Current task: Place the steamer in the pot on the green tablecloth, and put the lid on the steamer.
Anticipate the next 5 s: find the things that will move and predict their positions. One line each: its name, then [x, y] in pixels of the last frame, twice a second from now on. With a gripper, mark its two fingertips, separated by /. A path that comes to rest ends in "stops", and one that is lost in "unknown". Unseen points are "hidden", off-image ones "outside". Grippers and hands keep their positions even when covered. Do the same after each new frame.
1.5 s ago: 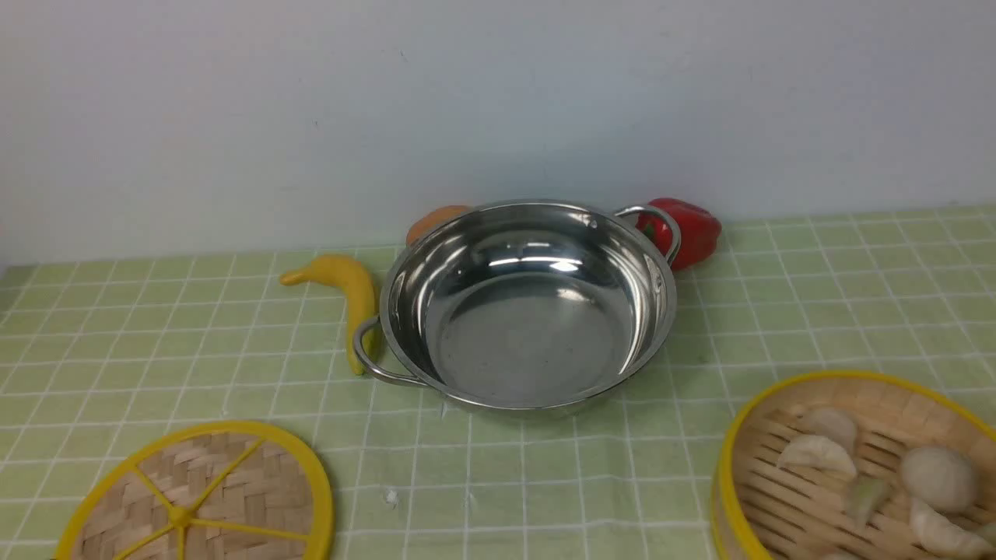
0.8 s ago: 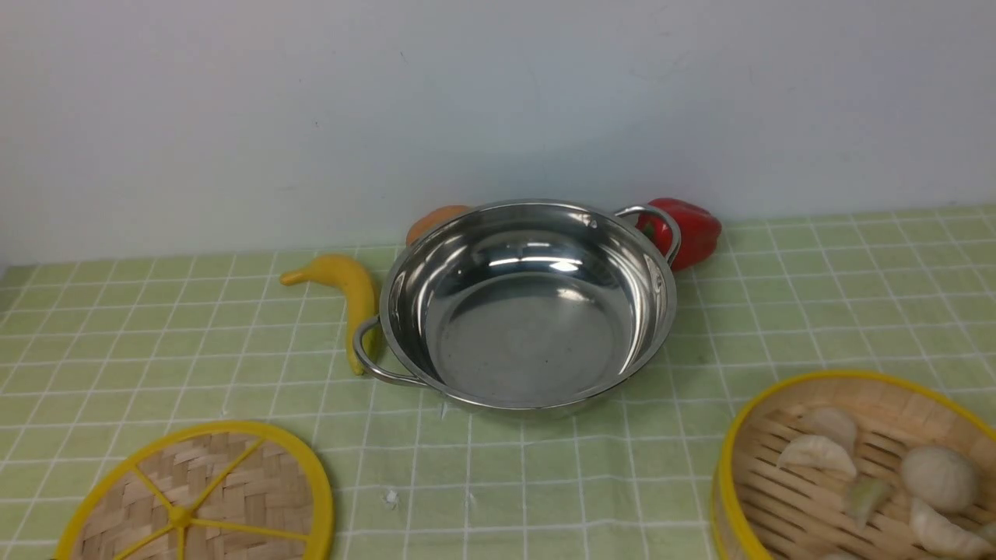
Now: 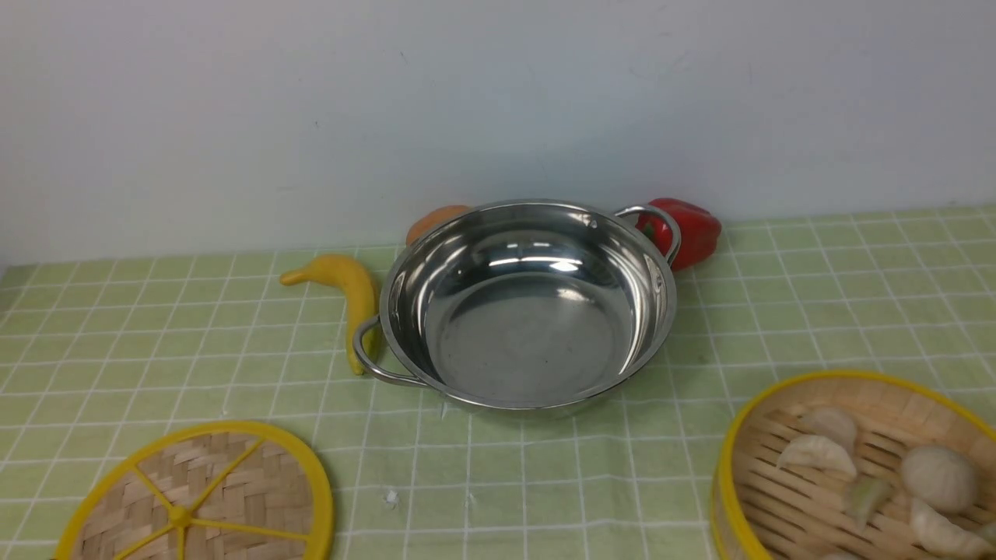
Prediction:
bamboo steamer with dumplings: [879, 498] [879, 498] [879, 498] [879, 498] [879, 498] [879, 498] [879, 498] [879, 498] [879, 498] [877, 392] [829, 287]
robot's right gripper: outside outside outside outside outside/[945, 539] [798, 529]/[822, 506] [753, 550]/[783, 526] outside/[790, 550] outside [780, 557]/[788, 551] [773, 358]/[780, 350]

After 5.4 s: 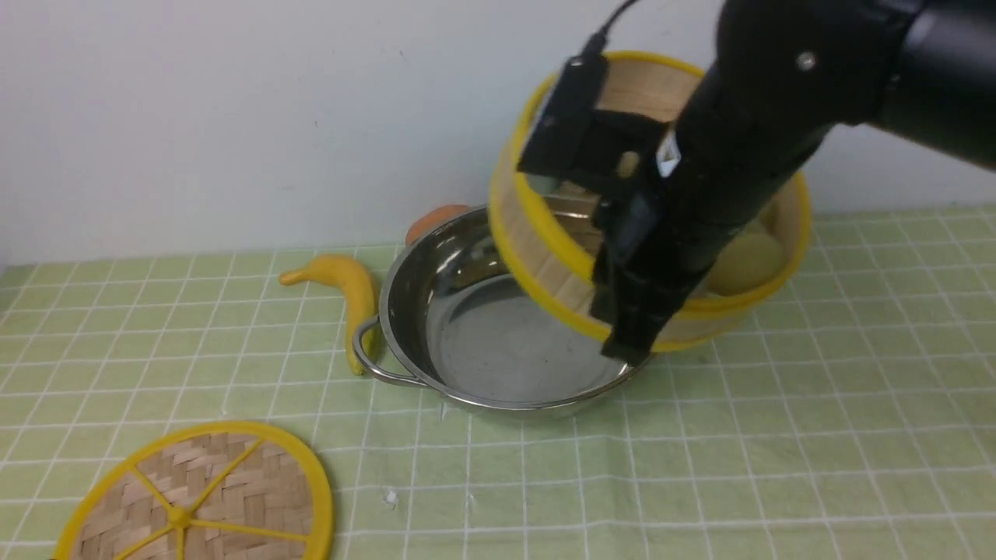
bamboo steamer with dumplings: [649, 204] [538, 243] [527, 282] [530, 295] [529, 307] [528, 315] stops
robot's right gripper: [614, 306]/[618, 296] [528, 353]/[529, 343] [523, 377]/[523, 368] [536, 395]/[537, 385] [531, 403]/[531, 371] [537, 397]/[538, 356] [532, 389]/[535, 332] [482, 273]/[507, 213] [452, 25]/[452, 25] [401, 53]/[403, 52] [531, 221]/[536, 218]

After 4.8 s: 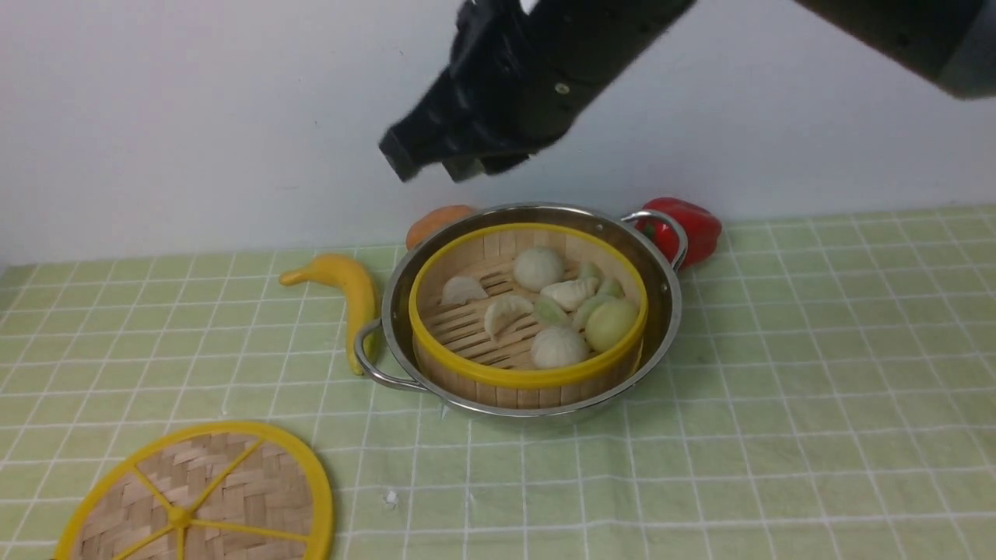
robot's left gripper: outside outside outside outside outside outside outside outside [25, 531]/[66, 537] [165, 508]/[194, 514] [169, 502]/[200, 504]
robot's right gripper: [453, 142]/[457, 140] [783, 345]/[792, 339] outside outside outside stops

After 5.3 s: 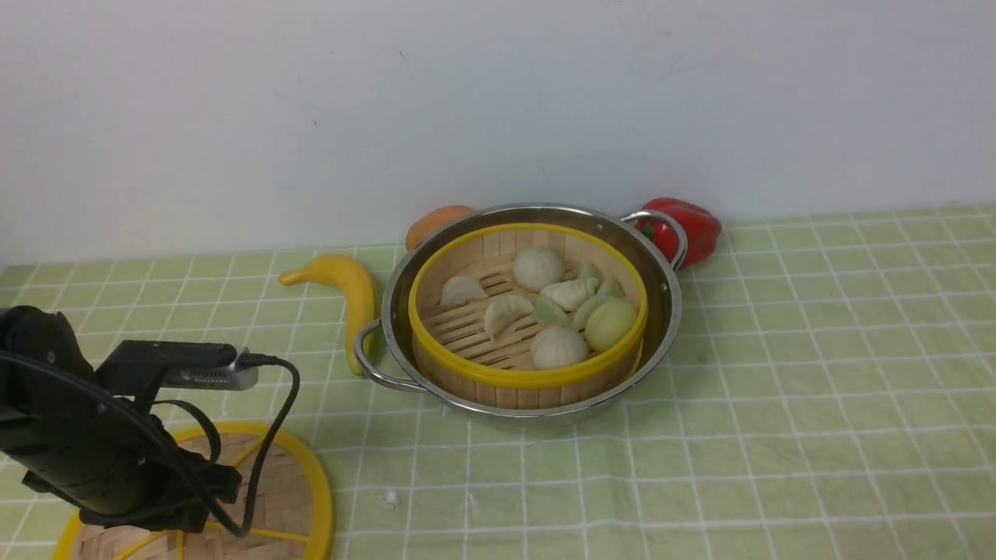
yellow-rimmed woven lid: [191, 529] [191, 529] [199, 366] [328, 261] [496, 252] [502, 249] [506, 256] [509, 270] [520, 265] stops
robot's left gripper: [175, 519]/[205, 520] [181, 525]/[196, 526] [147, 385]/[163, 387] [309, 240]/[320, 249] [474, 228]/[484, 239] [484, 226]/[493, 236] [491, 229]/[499, 240] [497, 238]/[505, 249] [510, 234]/[518, 245] [523, 224]/[530, 236] [510, 195]/[518, 207]

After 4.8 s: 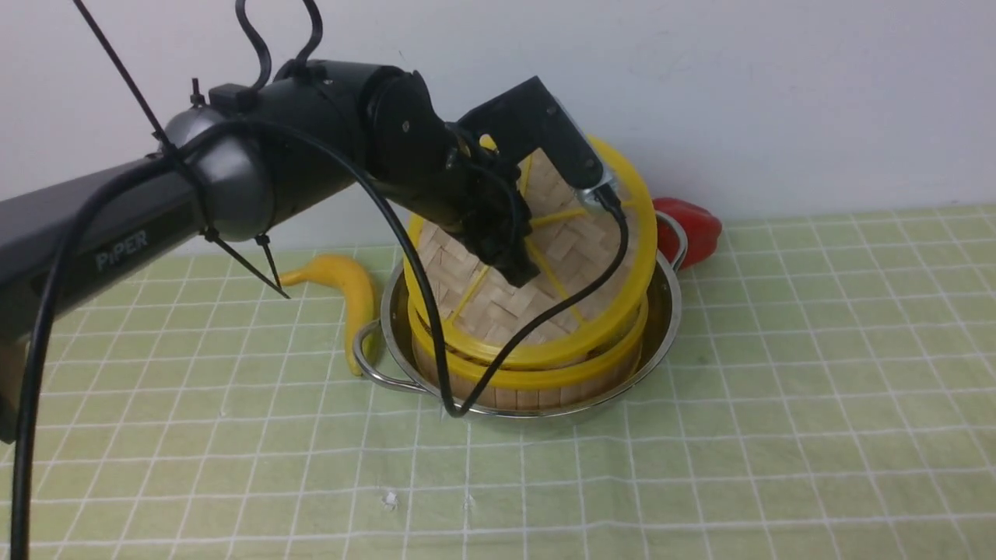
yellow-rimmed woven lid: [531, 252] [501, 268] [521, 266] [523, 271] [523, 271] [524, 278] [527, 293] stops
robot's left gripper: [520, 223]/[528, 235] [491, 231]/[498, 243] [512, 232]/[520, 244] [519, 234]/[526, 245] [520, 231]/[527, 243] [521, 240]/[528, 252] [527, 249]/[534, 260] [531, 257]/[538, 269] outside/[490, 21] outside [213, 33]/[265, 53]

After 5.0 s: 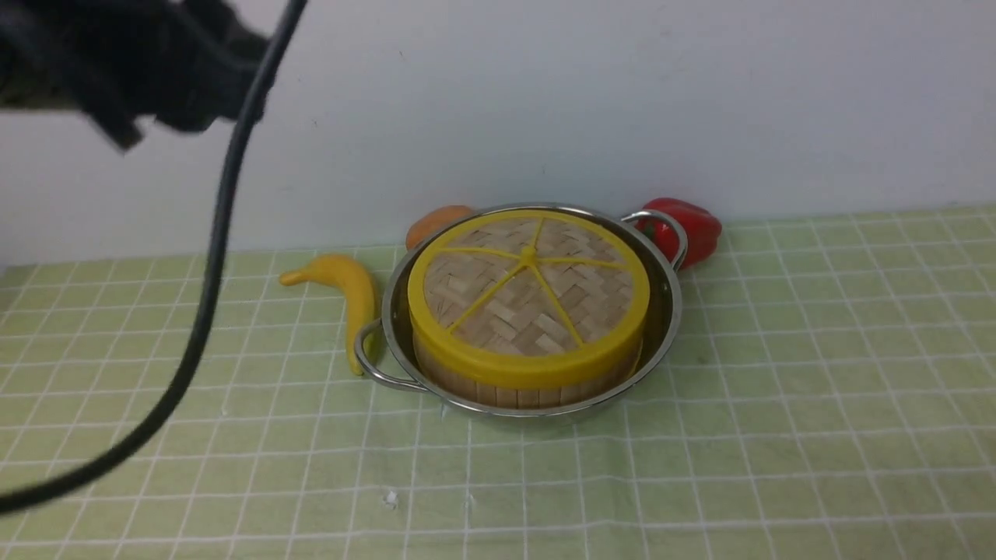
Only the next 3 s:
robot's left gripper: [213, 33]/[265, 53] outside/[37, 465] outside outside stops

